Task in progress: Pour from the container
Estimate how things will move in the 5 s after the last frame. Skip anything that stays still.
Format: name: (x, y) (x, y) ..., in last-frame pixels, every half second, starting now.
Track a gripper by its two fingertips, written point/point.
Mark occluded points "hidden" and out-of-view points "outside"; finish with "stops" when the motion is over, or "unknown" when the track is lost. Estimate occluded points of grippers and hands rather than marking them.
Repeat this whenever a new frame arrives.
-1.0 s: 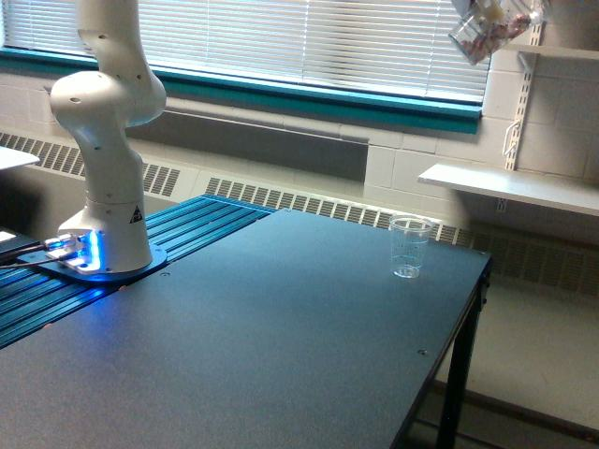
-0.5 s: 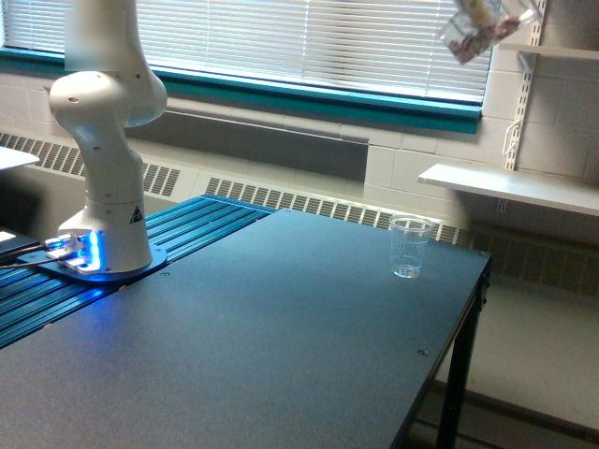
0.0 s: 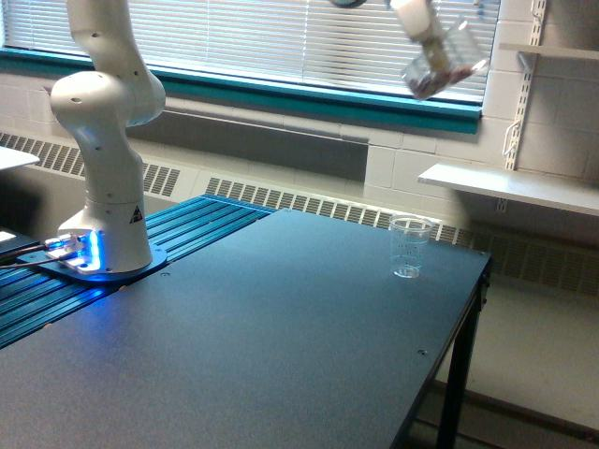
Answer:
clear pouring container: (446, 64) (406, 93) (387, 115) (375, 141) (374, 156) (372, 170) (375, 179) (380, 185) (385, 187) (387, 178) (387, 173)
red and white candies: (439, 80) (403, 108) (383, 127) (368, 152) (366, 166) (364, 180) (367, 188) (373, 191) (378, 193) (380, 185) (380, 181)
gripper: (441, 71)/(441, 71) (404, 98)/(405, 98) (385, 120)/(386, 119) (371, 149)/(372, 148) (368, 166)/(368, 165) (368, 178)/(368, 176) (372, 185)/(373, 184) (376, 194)/(377, 193) (382, 188)/(383, 187) (384, 174)/(385, 173) (384, 174)/(385, 172)

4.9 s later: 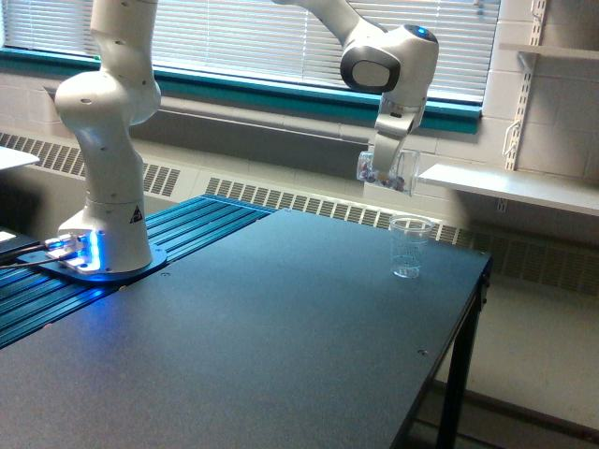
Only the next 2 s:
clear pouring container: (388, 170) (382, 182) stops
red and white candies: (382, 179) (374, 189) (388, 199) (401, 236) (412, 265)
gripper: (385, 172)/(386, 171) (377, 184)/(379, 183) stops

